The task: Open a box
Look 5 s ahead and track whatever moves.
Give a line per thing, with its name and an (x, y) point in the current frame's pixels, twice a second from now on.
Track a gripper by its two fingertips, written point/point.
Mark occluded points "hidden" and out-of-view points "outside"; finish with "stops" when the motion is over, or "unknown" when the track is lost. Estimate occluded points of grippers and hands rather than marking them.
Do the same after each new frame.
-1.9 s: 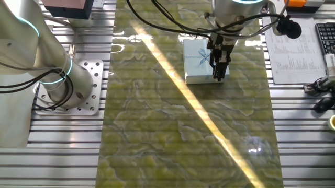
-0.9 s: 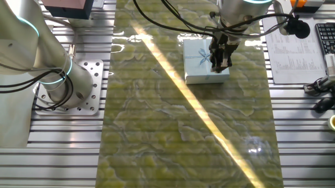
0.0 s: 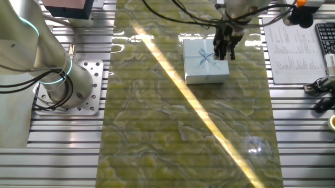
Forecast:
gripper: (216, 56)/(216, 56) (218, 47)/(218, 47) (218, 52)/(218, 52) (217, 54)/(217, 54) (208, 53)/(208, 56) (203, 51)/(205, 60) (203, 49)/(206, 63) (203, 52)/(205, 62) (205, 55)/(205, 56) (206, 53)/(206, 53) (205, 49)/(205, 49)

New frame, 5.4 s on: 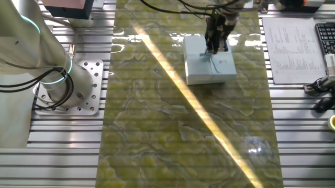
light blue box lid with bow: (209, 57) (221, 73) (222, 91) (221, 101) (222, 104) (224, 106) (224, 107) (220, 112) stops
gripper: (209, 55)/(209, 55) (218, 70)/(219, 70) (221, 90)/(221, 90) (220, 95)/(220, 95) (221, 99)/(221, 100) (222, 102)/(222, 102) (222, 103)/(223, 104) (222, 102)/(223, 105) (221, 92)/(226, 106) (224, 88)/(227, 95) (223, 85)/(223, 85)

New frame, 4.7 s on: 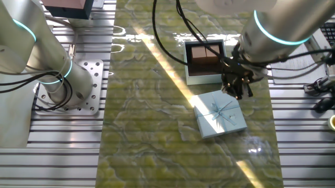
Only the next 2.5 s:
gripper: (224, 88)/(225, 91) (223, 84)/(223, 84) (223, 83)/(223, 83) (222, 81)/(222, 81) (217, 78)/(217, 78) (218, 77)/(218, 77)

